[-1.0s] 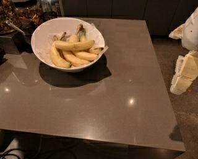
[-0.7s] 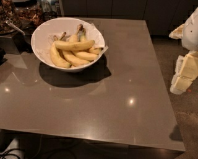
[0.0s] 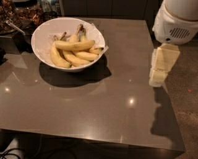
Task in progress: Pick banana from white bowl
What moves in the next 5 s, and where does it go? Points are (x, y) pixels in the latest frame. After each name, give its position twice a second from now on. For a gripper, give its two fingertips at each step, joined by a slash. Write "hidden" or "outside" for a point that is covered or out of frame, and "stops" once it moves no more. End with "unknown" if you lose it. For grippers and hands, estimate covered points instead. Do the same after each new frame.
robot gripper: (155, 85)/(154, 31) (144, 81)/(144, 29) (136, 78)/(136, 28) (118, 70)/(116, 24) (111, 67)/(110, 22) (102, 64)/(102, 21) (92, 59)/(91, 19) (86, 53)/(87, 18) (80, 50)/(81, 18) (76, 50)/(78, 23) (76, 51)/(77, 28)

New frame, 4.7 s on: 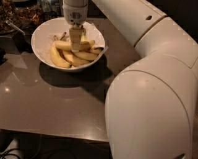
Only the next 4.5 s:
yellow banana: (75, 45) (75, 45) (75, 46) (75, 45) (76, 43) (78, 42) (80, 46) (83, 51) (88, 58) (91, 63)
robot gripper: (75, 51)/(76, 24) (76, 51)/(77, 30) (78, 52)/(79, 36) (79, 52)/(79, 41) (80, 50)/(80, 39) (82, 50)/(82, 39) (84, 55)/(84, 44) (87, 60)/(88, 49) (93, 68)/(93, 56) (96, 74)/(97, 61)

